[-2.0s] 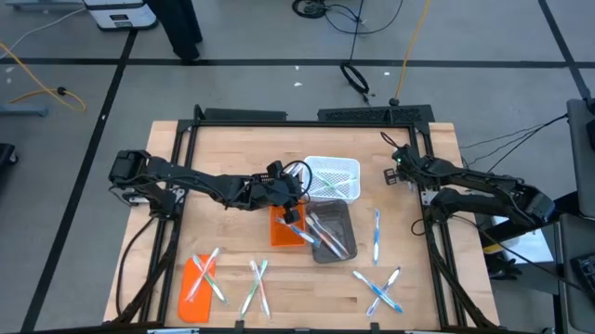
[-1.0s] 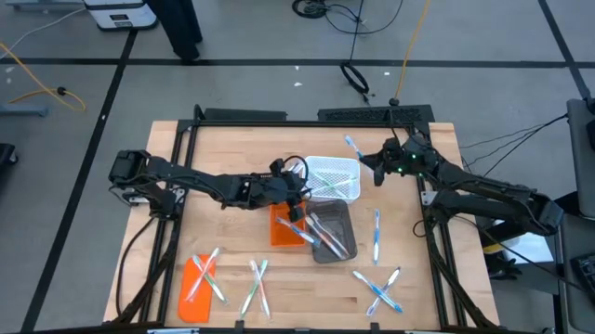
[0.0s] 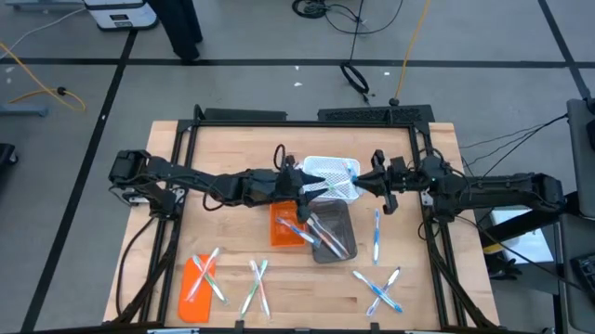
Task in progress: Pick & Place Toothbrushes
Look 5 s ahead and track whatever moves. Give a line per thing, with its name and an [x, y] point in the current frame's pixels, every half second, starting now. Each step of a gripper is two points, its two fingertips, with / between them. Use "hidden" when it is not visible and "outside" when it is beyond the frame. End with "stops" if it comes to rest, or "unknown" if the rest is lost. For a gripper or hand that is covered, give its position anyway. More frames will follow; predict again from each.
blue toothbrush: [351, 177] [342, 189] [330, 192] [328, 194] [327, 194] [313, 194] [298, 199] [294, 212] [295, 220] [299, 225] [299, 225]
robot's left gripper: [325, 180]/[327, 189] [328, 181]/[330, 191] [328, 182]/[330, 191] [329, 187]/[330, 193] [329, 190]/[329, 191] [325, 190]/[325, 190] [303, 194]/[303, 194] [296, 212]/[296, 212] [297, 215]/[296, 216] [297, 213]/[296, 219] [293, 217]/[292, 225]
robot's right gripper: [354, 180]/[353, 180] [345, 192]/[345, 191] [328, 194]/[328, 194] [325, 195]/[325, 194] [325, 196]/[325, 193] stops

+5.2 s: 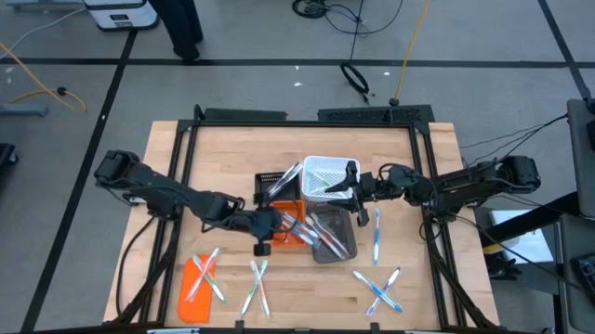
red toothbrush: [203, 275] [203, 275] [203, 275] [203, 275] [203, 275] [205, 268] [206, 262] hidden [273, 211] [302, 195] [322, 194]
robot's left gripper: [283, 221]/[283, 230] [242, 236]/[246, 242] [217, 251]/[223, 255] [209, 259]/[216, 263] [207, 259]/[214, 263] [209, 260]/[209, 260] [211, 247]/[211, 247] [245, 230]/[245, 230] [284, 209]/[284, 209] [308, 194]/[308, 194] [326, 192]/[326, 192]

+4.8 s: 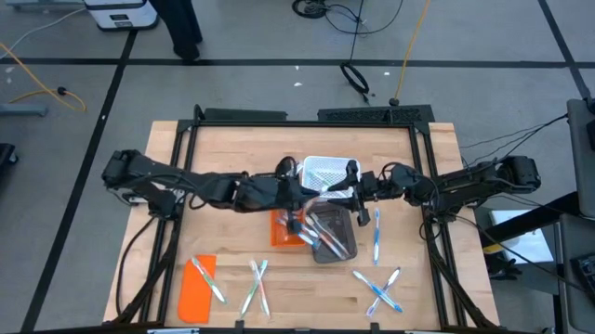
red toothbrush: [318, 194] [328, 195] [331, 193] [331, 193] [330, 193] [332, 199] [336, 212] [339, 222] [340, 228] [339, 229] [335, 229]
robot's left gripper: [320, 193]/[320, 193] [331, 192]/[331, 192] [332, 188]/[332, 188] [324, 178]/[325, 184] [323, 179]/[324, 185] [311, 175]/[313, 181] [303, 173]/[304, 179] stops
robot's right gripper: [328, 199]/[326, 190] [326, 194]/[325, 185] [326, 191]/[326, 190] [326, 190]/[326, 190] [328, 190]/[328, 189] [331, 193]/[331, 193] [335, 210]/[335, 210] [339, 220]/[339, 219] [339, 228]/[338, 226] [339, 230]/[338, 224] [342, 229]/[341, 221]

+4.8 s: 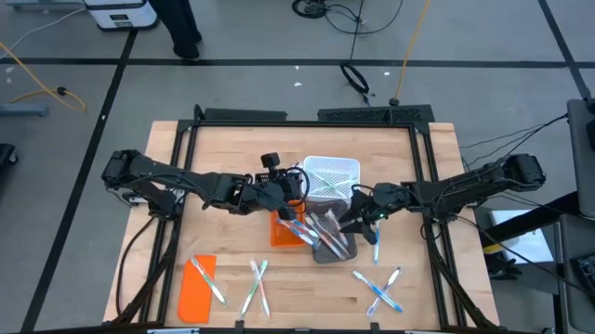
blue toothbrush: [377, 236] [377, 236] [376, 236] [376, 236] [376, 236] [379, 233] [376, 223] [364, 208] [350, 200] [339, 195] [334, 195]
robot's left gripper: [301, 172]/[303, 178] [301, 172]/[303, 178] [301, 172]/[303, 178] [301, 172]/[303, 178] [301, 172]/[303, 178] [301, 172]/[303, 178] [301, 172]/[303, 178] [304, 171]/[307, 177] [316, 176]/[318, 182] [321, 181]/[322, 187] [323, 188]/[324, 195]
robot's right gripper: [340, 230]/[338, 222] [354, 230]/[353, 222] [376, 234]/[378, 227] [378, 227]/[383, 221] [375, 227]/[379, 223] [378, 225]/[378, 225] [375, 212]/[375, 212] [356, 196]/[356, 196] [349, 191]/[349, 191] [340, 188]/[340, 188] [336, 189]/[336, 189]

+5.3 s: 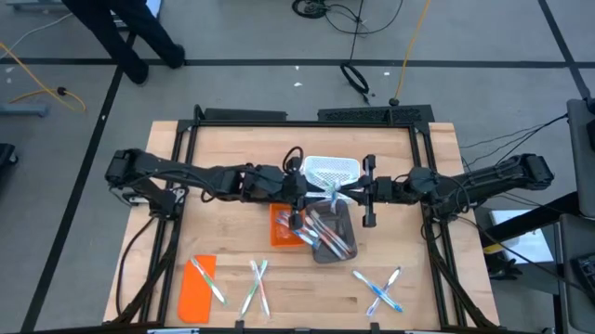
blue toothbrush: [334, 195] [334, 195] [332, 196] [331, 197] [329, 196] [320, 196] [299, 212] [301, 221] [303, 225] stops
robot's left gripper: [324, 191]/[325, 197] [328, 193]/[329, 199] [330, 195]/[330, 202] [335, 186]/[337, 204] [335, 195]/[336, 196] [331, 196]/[331, 197] [308, 202]/[308, 202] [297, 218]/[297, 219] [295, 220]/[295, 222] [295, 216]/[293, 224] [299, 213]/[298, 222]
robot's right gripper: [336, 189]/[336, 189] [334, 190]/[334, 190] [333, 191]/[333, 191] [332, 195]/[332, 195] [329, 195]/[329, 195] [330, 198]/[330, 197] [340, 199]/[339, 192] [340, 199]/[340, 193] [340, 199]/[340, 193] [340, 198]/[340, 192] [349, 223]/[348, 219]

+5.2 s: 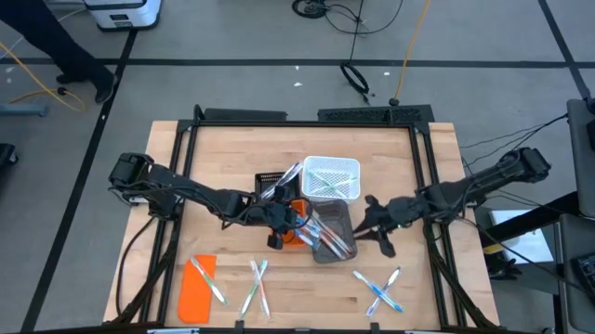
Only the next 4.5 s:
blue toothbrush: [377, 291] [377, 291] [377, 291] [377, 291] [377, 291] [377, 288] [366, 265] [348, 232] [335, 210] [333, 206]
robot's left gripper: [301, 213]/[300, 221] [302, 213]/[301, 221] [302, 213]/[301, 221] [302, 213]/[301, 221] [302, 213]/[301, 221] [302, 213]/[301, 221] [303, 213]/[302, 221] [317, 207]/[317, 217] [323, 204]/[324, 213] [325, 199]/[327, 209]
robot's right gripper: [355, 239]/[354, 235] [367, 273]/[366, 269] [375, 288]/[375, 284] [377, 293]/[377, 289] [376, 293]/[377, 289] [378, 292]/[378, 291] [364, 276]/[364, 276] [344, 230]/[344, 229] [334, 210]/[334, 209] [333, 202]/[333, 201]

